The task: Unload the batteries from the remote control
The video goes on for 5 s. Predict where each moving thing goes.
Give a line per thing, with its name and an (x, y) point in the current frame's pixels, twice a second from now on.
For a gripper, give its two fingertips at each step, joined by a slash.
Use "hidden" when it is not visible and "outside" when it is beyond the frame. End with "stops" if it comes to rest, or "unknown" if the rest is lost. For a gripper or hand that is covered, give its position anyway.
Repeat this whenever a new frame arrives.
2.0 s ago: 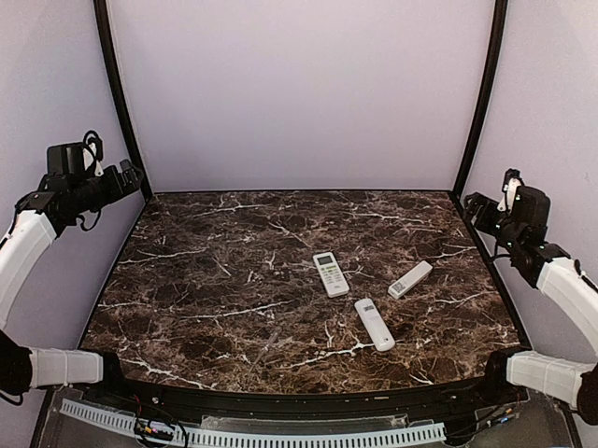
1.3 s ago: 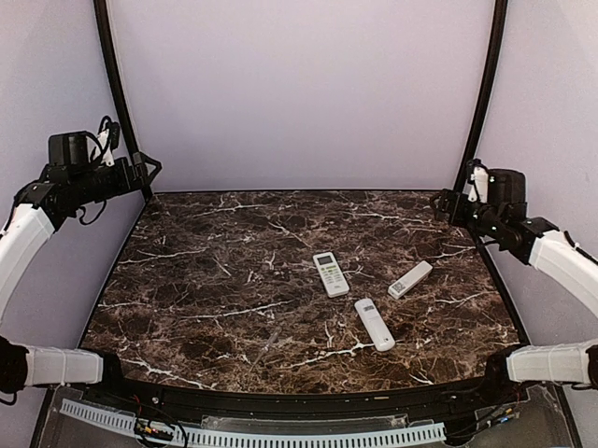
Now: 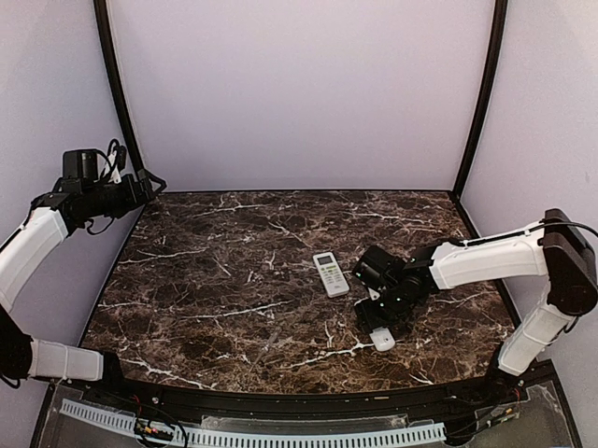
white rounded remote control: (375, 324) (375, 324) (374, 324) (374, 324) (341, 295) (285, 275) (264, 269) (264, 270) (261, 271) (261, 272) (253, 260)
robot's left gripper: (141, 198)/(164, 184) (142, 199)/(166, 185) (144, 200)/(167, 186) (144, 200)/(167, 186) (194, 214)/(214, 206) (239, 243)/(253, 235) (244, 251)/(255, 243) (247, 254)/(254, 249) (249, 255)/(254, 251) (251, 256)/(255, 253) (246, 249)/(250, 246)
robot's right gripper: (360, 327)/(385, 318) (362, 326)/(383, 319) (364, 328)/(383, 320) (366, 327)/(381, 321) (334, 296)/(349, 290) (276, 278)/(289, 270) (258, 275)/(271, 267) (256, 277)/(269, 268) (253, 276)/(266, 268) (254, 277)/(266, 268) (250, 278)/(276, 262)

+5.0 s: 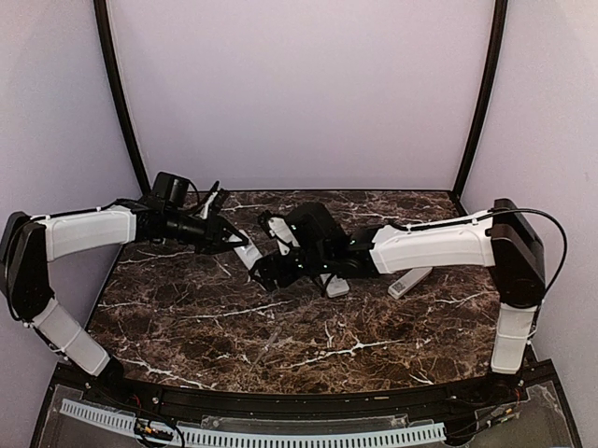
white rounded remote control: (252, 259) (232, 227) stops
robot's left gripper: (242, 244)/(246, 241) (215, 213)/(218, 210) (213, 209)/(215, 206) (215, 209)/(217, 207) stops
robot's right gripper: (251, 274)/(277, 258) (268, 222)/(290, 229) (258, 233)/(274, 241) (252, 231)/(264, 237) (248, 235)/(259, 240) stops

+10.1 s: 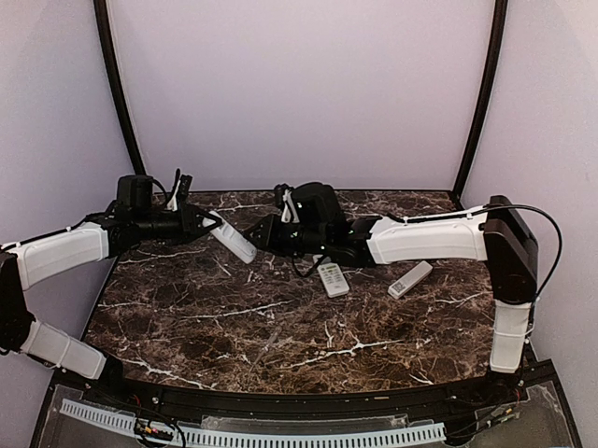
white rounded remote control: (230, 237) (230, 237) (230, 237) (230, 237) (232, 237) (236, 237) (247, 245) (256, 254) stops
small white battery cover: (242, 245) (242, 245) (242, 245) (242, 245) (244, 246) (248, 246) (258, 255) (267, 265) stops
robot's left gripper: (217, 225)/(221, 222) (218, 225)/(221, 222) (218, 225)/(221, 222) (218, 224)/(221, 221) (218, 225)/(222, 222) (219, 226)/(222, 222) (237, 227)/(239, 223) (246, 238)/(247, 234) stops
robot's right gripper: (245, 235)/(253, 238) (248, 246)/(263, 252) (245, 247)/(257, 252) (244, 248)/(255, 253) (242, 246)/(253, 250) (240, 241)/(255, 246) (281, 251)/(308, 239) (279, 276)/(301, 248) (280, 279)/(300, 248) (276, 284)/(295, 254) (275, 278)/(291, 254)

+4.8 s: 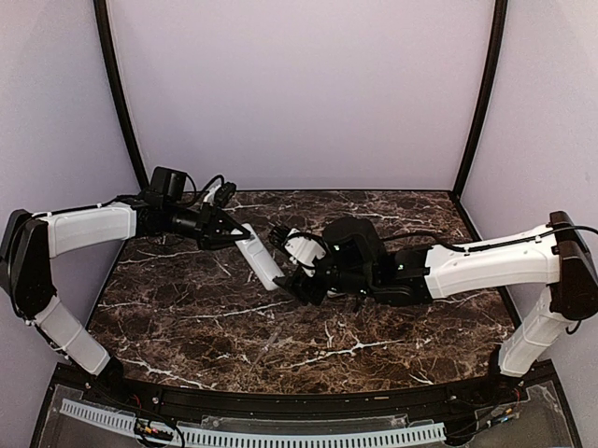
white rounded remote control: (258, 257) (258, 257) (259, 258) (259, 255) (243, 231) stops
small white battery cover: (268, 268) (268, 268) (269, 269) (270, 267) (257, 243) (257, 239) stops
robot's left gripper: (248, 240)/(249, 236) (249, 240)/(249, 236) (249, 240)/(250, 236) (252, 245)/(253, 240) (230, 217)/(232, 216) stops
robot's right gripper: (275, 281)/(292, 254) (275, 277)/(291, 253) (275, 274)/(291, 250) (274, 254)/(294, 231) (286, 231)/(309, 225) (267, 246)/(282, 251) (257, 246)/(271, 252) stops

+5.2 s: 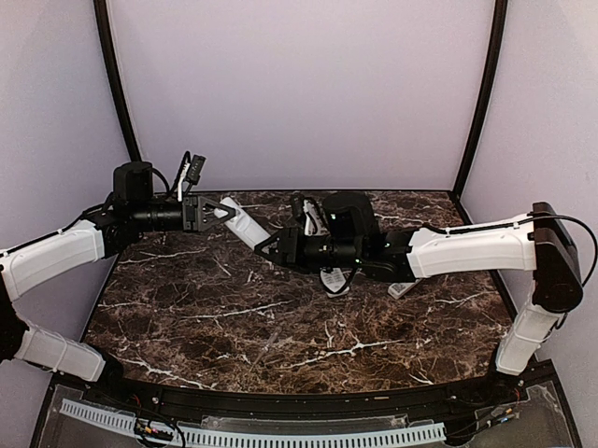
white rounded remote control: (245, 228) (240, 231) (237, 240) (236, 238) (236, 235) (242, 258) (248, 266) (250, 267) (259, 264) (275, 267) (274, 281)
small white battery cover: (258, 237) (256, 238) (275, 289) (290, 313) (303, 331) stops
robot's left gripper: (232, 214)/(234, 213) (229, 217)/(232, 216) (227, 226)/(231, 225) (224, 228)/(229, 227) (221, 214)/(224, 213) (231, 242)/(233, 240) (238, 250)/(239, 247) (240, 249)/(241, 245) (230, 238)/(237, 228) (151, 188)/(171, 182) (141, 196)/(164, 190)
robot's right gripper: (256, 249)/(270, 255) (255, 247)/(269, 252) (255, 242)/(268, 248) (271, 242)/(286, 247) (296, 250)/(320, 250) (244, 262)/(272, 243) (232, 280)/(255, 259) (236, 270)/(251, 258) (240, 268)/(257, 259) (263, 265)/(280, 263) (265, 281)/(282, 280)

